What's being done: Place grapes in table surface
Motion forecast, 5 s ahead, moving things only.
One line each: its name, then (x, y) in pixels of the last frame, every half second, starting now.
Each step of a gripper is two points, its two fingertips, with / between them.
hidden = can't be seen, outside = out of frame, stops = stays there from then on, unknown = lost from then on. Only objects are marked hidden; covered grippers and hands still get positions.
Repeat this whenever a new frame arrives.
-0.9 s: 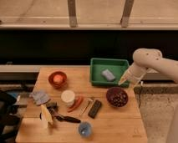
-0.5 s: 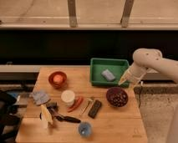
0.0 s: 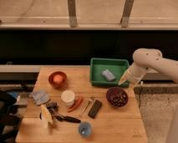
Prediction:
robot's right gripper: (121, 83)/(132, 91) (121, 83)/(132, 91) (121, 83)/(132, 91) (120, 83)/(132, 91) (112, 83)/(124, 90) (115, 88)/(126, 96) (115, 93)/(126, 101) (113, 97)/(123, 105) (112, 98)/(120, 103) (115, 100)/(116, 100) (115, 99)/(116, 100)

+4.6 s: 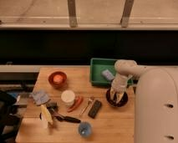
bunch of dark grapes: (118, 99) (118, 95) (118, 92) (119, 83) (110, 76) (92, 74) (78, 78) (73, 83) (73, 85) (73, 85) (76, 86)
robot's right gripper: (115, 99)/(116, 100) (115, 98)/(116, 99) (118, 90)/(119, 91) (120, 80)/(121, 81) (111, 73)/(112, 74) (94, 70)/(95, 71) (78, 74)/(80, 75) (70, 82)/(76, 84) (69, 83)/(76, 84) (69, 83)/(76, 84) (73, 84)/(81, 86)

